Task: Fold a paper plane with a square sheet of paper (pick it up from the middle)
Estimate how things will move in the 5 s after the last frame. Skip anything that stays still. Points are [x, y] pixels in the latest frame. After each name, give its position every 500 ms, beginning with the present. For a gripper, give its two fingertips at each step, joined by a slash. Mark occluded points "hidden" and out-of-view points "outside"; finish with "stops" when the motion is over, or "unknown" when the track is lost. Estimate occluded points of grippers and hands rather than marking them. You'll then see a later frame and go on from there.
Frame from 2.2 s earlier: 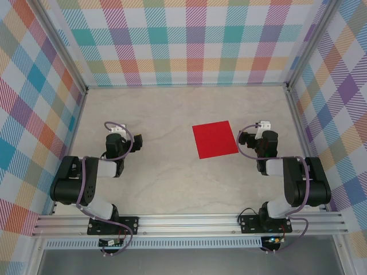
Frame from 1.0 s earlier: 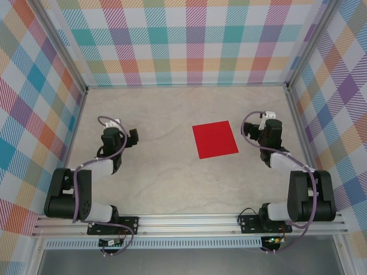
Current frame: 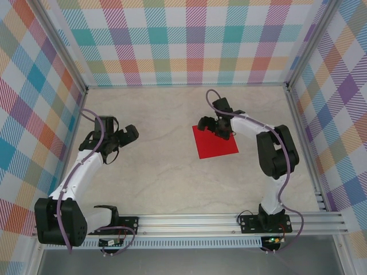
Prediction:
red paper sheet: [215, 139] [211, 146] [205, 165] [205, 165] [205, 165] [205, 165] [205, 165] [205, 165] [205, 165] [203, 163] [197, 159]
robot's left gripper: [116, 142]/[133, 132] [117, 144]/[135, 135] [117, 145]/[135, 135] [117, 145]/[135, 136] [118, 146]/[135, 137] [118, 146]/[135, 137] [118, 147]/[135, 137] [118, 148]/[135, 138] [118, 148]/[135, 138] [118, 148]/[136, 138] [132, 146]/[145, 137]
robot's right gripper: [202, 128]/[218, 134] [194, 138]/[212, 143] [192, 159]/[211, 160] [192, 161]/[212, 156] [194, 164]/[213, 159] [195, 165]/[213, 161] [197, 165]/[212, 161] [196, 164]/[213, 160] [196, 166]/[214, 162] [199, 165]/[211, 162] [189, 154]/[193, 155]

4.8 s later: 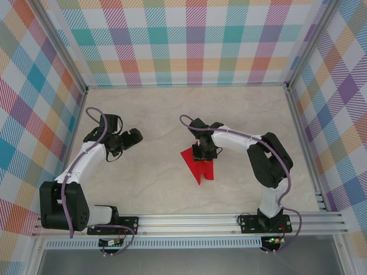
red paper sheet: [201, 161] [193, 156] [192, 155] [197, 157] [200, 157] stops
robot's left gripper: [124, 147]/[139, 138] [152, 150]/[162, 144] [176, 155]/[183, 152] [178, 155]/[186, 152] [180, 154]/[187, 151] [182, 153]/[188, 150] [189, 150]/[193, 147] [189, 148]/[193, 146] [190, 148]/[193, 146] [191, 148]/[194, 147] [193, 150]/[195, 149]
robot's right gripper: [197, 161]/[203, 160] [187, 151]/[190, 153] [193, 155]/[202, 158] [199, 155]/[210, 157] [203, 155]/[211, 157] stops

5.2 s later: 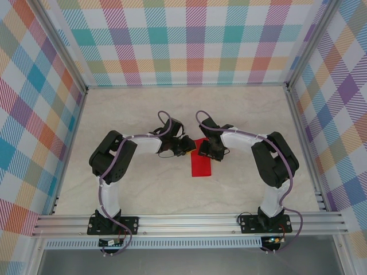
robot's right gripper: [203, 155]/[214, 158] [204, 155]/[214, 158] [203, 156]/[214, 158] [203, 155]/[213, 158] [205, 146]/[216, 150] [199, 153]/[202, 154] [204, 154]/[207, 155] [208, 157]/[210, 158] [209, 149]/[210, 149] [203, 150]/[203, 150] [212, 147]/[212, 147]

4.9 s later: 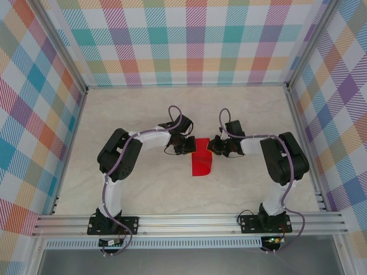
robot's right gripper: [208, 148]/[208, 148] [207, 141]/[207, 141] [206, 141]/[206, 141] [213, 139]/[213, 139] [207, 155]/[207, 155] [208, 165]/[208, 165] [209, 167]/[209, 167] [214, 174]/[214, 175] [203, 161]/[203, 161] [206, 170]/[206, 170] [211, 177]/[211, 177]

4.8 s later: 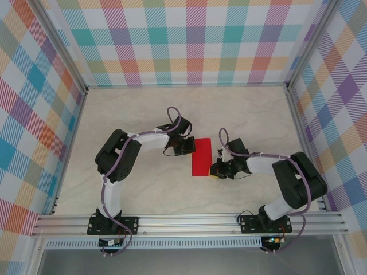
red paper sheet: [202, 157] [201, 157] [201, 157] [197, 154] [194, 151] [192, 151] [196, 154] stops
robot's left gripper: [193, 152]/[193, 152] [189, 150]/[195, 149] [169, 147]/[177, 145] [163, 156]/[171, 153] [173, 155]/[178, 152] [179, 156]/[184, 154] [187, 162]/[192, 160] [196, 165]/[198, 164] stops
robot's right gripper: [209, 175]/[209, 175] [210, 168]/[211, 168] [202, 171]/[204, 171] [189, 165]/[190, 165] [188, 148]/[189, 148] [196, 143]/[197, 143] [205, 150]/[206, 151] [203, 157]/[204, 157] stops

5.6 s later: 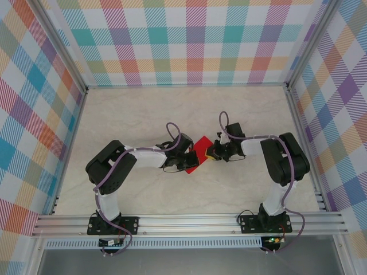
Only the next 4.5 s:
robot's left gripper: [197, 165]/[198, 165] [197, 165]/[198, 165] [197, 165]/[197, 165] [197, 165]/[197, 165] [196, 165]/[197, 165] [196, 166]/[196, 166] [204, 159]/[204, 159] [202, 162]/[202, 162] [197, 167]/[197, 167] [192, 171]/[192, 171]
robot's right gripper: [206, 155]/[206, 155] [216, 145]/[216, 145] [210, 148]/[210, 148] [211, 152]/[211, 152] [219, 144]/[219, 144] [207, 155]/[207, 155] stops

